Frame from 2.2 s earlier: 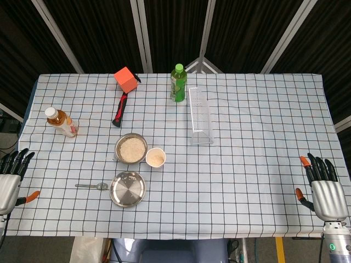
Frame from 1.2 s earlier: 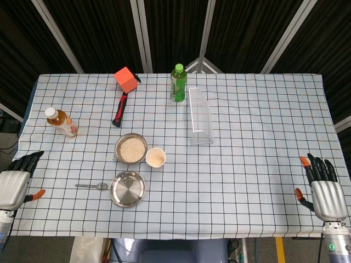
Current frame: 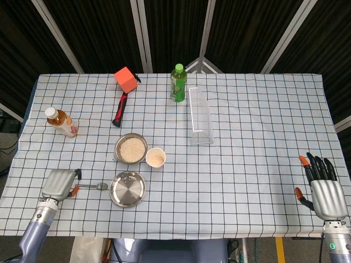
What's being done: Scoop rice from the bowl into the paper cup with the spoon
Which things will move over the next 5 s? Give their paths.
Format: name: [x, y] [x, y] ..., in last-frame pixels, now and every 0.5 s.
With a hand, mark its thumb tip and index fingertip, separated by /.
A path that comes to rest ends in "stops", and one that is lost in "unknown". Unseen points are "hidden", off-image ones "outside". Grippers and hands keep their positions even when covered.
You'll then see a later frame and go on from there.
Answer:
metal spoon: [92, 186] [92, 186] [92, 186] [92, 186] [92, 186] [91, 183] [88, 170] [94, 149] [105, 138] [116, 135] [121, 135]
left robot hand: [78, 187]/[80, 179] [86, 187]/[88, 182] [85, 187]/[86, 183] [83, 187]/[85, 183] [83, 187]/[84, 183] [83, 184]/[84, 181] [80, 170]/[81, 167] [86, 147]/[88, 144] [98, 135]/[101, 133] [110, 133]/[113, 131] [117, 132]/[121, 130]

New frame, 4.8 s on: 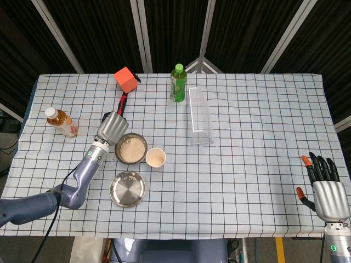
metal spoon: [121, 134] [123, 136] [126, 140] [125, 144] [121, 146] [120, 146] [120, 144] [118, 142] [124, 138] [137, 142] [145, 144]
left robot hand: [116, 131]/[120, 129] [119, 133]/[123, 131] [122, 137]/[126, 135] [120, 141]/[124, 139] [115, 144]/[119, 142] [113, 144]/[117, 141] [112, 142]/[115, 139] [109, 140]/[112, 137] [116, 136]/[119, 133] [129, 138]/[132, 136] [137, 139]/[141, 136]

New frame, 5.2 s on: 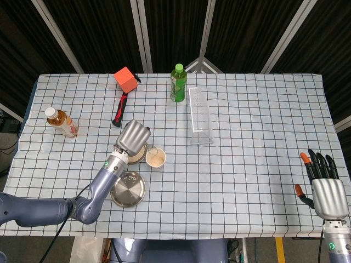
metal spoon: [146, 144] [150, 145] [151, 143] [153, 143] [155, 144] [155, 145] [151, 144] [138, 143] [122, 159] [119, 176] [125, 182]
left robot hand: [139, 138]/[144, 135] [145, 139]/[150, 137] [147, 137]/[152, 136] [149, 137]/[154, 136] [151, 138]/[157, 137] [152, 137]/[158, 138] [147, 136]/[153, 137] [131, 137]/[136, 136] [114, 154]/[118, 152] [111, 172]/[114, 170] [117, 177]/[121, 175]

